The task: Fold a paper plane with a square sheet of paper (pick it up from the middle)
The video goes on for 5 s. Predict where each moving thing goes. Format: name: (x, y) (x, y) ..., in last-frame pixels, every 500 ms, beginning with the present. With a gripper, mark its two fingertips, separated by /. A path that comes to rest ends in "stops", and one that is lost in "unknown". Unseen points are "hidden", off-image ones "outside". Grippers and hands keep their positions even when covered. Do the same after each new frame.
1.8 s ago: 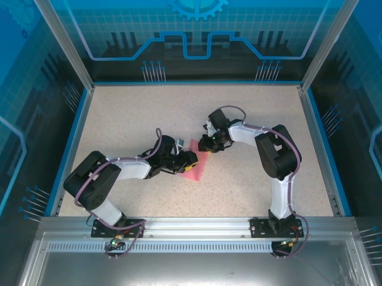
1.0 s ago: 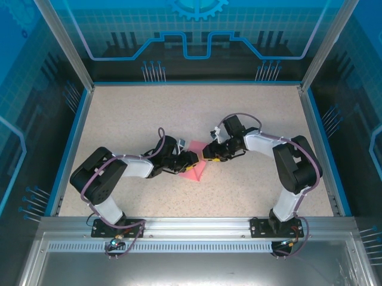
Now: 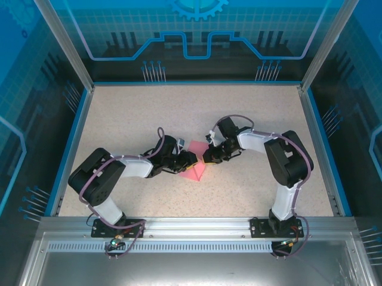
robot's left gripper: (195, 164)/(198, 161) (197, 161)/(200, 159) (197, 162)/(200, 160) (197, 164)/(199, 162) (196, 165)/(197, 164) (195, 166)/(197, 165) (195, 166)/(196, 165) (195, 166)/(195, 166) (195, 166)/(195, 166) (191, 162)/(191, 162) (187, 159)/(187, 159)

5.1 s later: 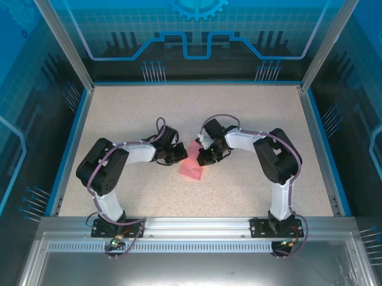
robot's left gripper: (185, 157)/(185, 157) (190, 154)/(191, 154) (191, 161)/(192, 161) stops
robot's right gripper: (200, 166)/(200, 166) (200, 165)/(200, 165) (200, 165)/(201, 165) (193, 170)/(194, 170) (195, 173)/(195, 173) (196, 175)/(197, 175) (198, 177)/(198, 176) (203, 182)/(203, 182) (194, 171)/(195, 171) (195, 172)/(195, 172) (203, 182)/(203, 182)

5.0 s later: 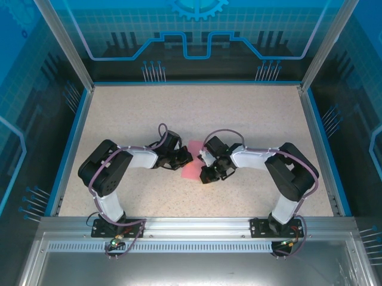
pink sheet of paper: (195, 160) (195, 160) (195, 160) (195, 160) (195, 160) (195, 160) (195, 160) (195, 159) (196, 159) (195, 158) (187, 148)
robot's left gripper: (191, 161)/(191, 161) (191, 161)/(191, 161) (193, 161)/(193, 161) (196, 168)/(196, 168) (184, 157)/(185, 156) (175, 153)/(185, 146) (174, 163)/(187, 152) (184, 162)/(193, 154) (189, 164)/(195, 160) (194, 160)/(195, 159) (188, 141)/(188, 141)
robot's right gripper: (203, 182)/(204, 182) (201, 171)/(201, 171) (201, 176)/(201, 176) (201, 176)/(201, 176) (201, 176)/(202, 176) (201, 151)/(208, 151) (200, 160)/(205, 160) (202, 161)/(203, 161) (204, 160)/(205, 160) (203, 158)/(208, 159) (217, 133)/(233, 135)

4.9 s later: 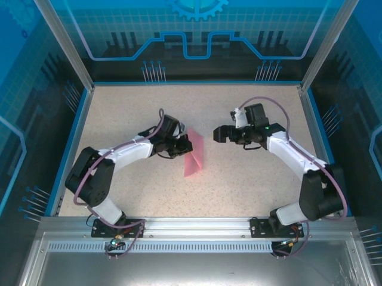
pink sheet of paper: (194, 152) (161, 133) (171, 140) (179, 145) (183, 149) (186, 152) (191, 154) (195, 155) stops
robot's left gripper: (191, 150)/(191, 150) (171, 133)/(171, 133) (178, 145)/(178, 145) (188, 154)/(190, 154) (199, 148)/(214, 151) (152, 150)/(170, 139) (141, 153)/(157, 140) (159, 151)/(172, 141) (192, 150)/(194, 149) (190, 154)/(190, 154) (190, 155)/(190, 155)
robot's right gripper: (214, 137)/(229, 138) (224, 137)/(241, 139) (230, 136)/(248, 140) (234, 136)/(252, 141) (231, 138)/(247, 143) (184, 147)/(194, 147) (171, 160)/(180, 158) (187, 159)/(196, 156) (206, 152)/(217, 155) (207, 161)/(215, 164) (205, 164)/(212, 166)

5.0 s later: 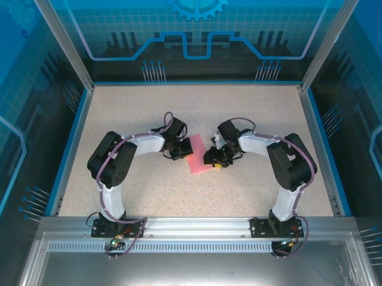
robot's left gripper: (190, 155)/(190, 155) (190, 155)/(190, 155) (188, 156)/(189, 156) (188, 157)/(188, 157) (188, 157)/(188, 157) (188, 157)/(188, 157) (188, 157)/(188, 157) (188, 157)/(188, 157) (188, 157)/(188, 157) (183, 156)/(184, 155) (182, 156)/(184, 156)
robot's right gripper: (205, 164)/(212, 166) (206, 164)/(210, 166) (209, 165)/(209, 165) (208, 171)/(208, 171) (197, 167)/(197, 167) (195, 165)/(195, 165) (194, 165)/(194, 165) (194, 166)/(194, 166) (193, 166)/(193, 166) stops

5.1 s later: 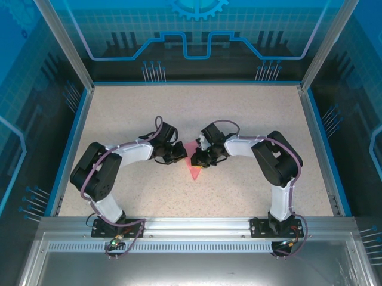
robot's left gripper: (185, 157)/(186, 157) (189, 162)/(190, 162) stops
robot's right gripper: (192, 166)/(194, 166) (193, 166)/(193, 166) (193, 166)/(193, 166) (196, 160)/(196, 160) (201, 160)/(201, 160) (208, 149)/(208, 149) (195, 172)/(195, 172) (194, 176)/(194, 176) (195, 178)/(195, 178) (194, 179)/(194, 179) (199, 170)/(199, 170)

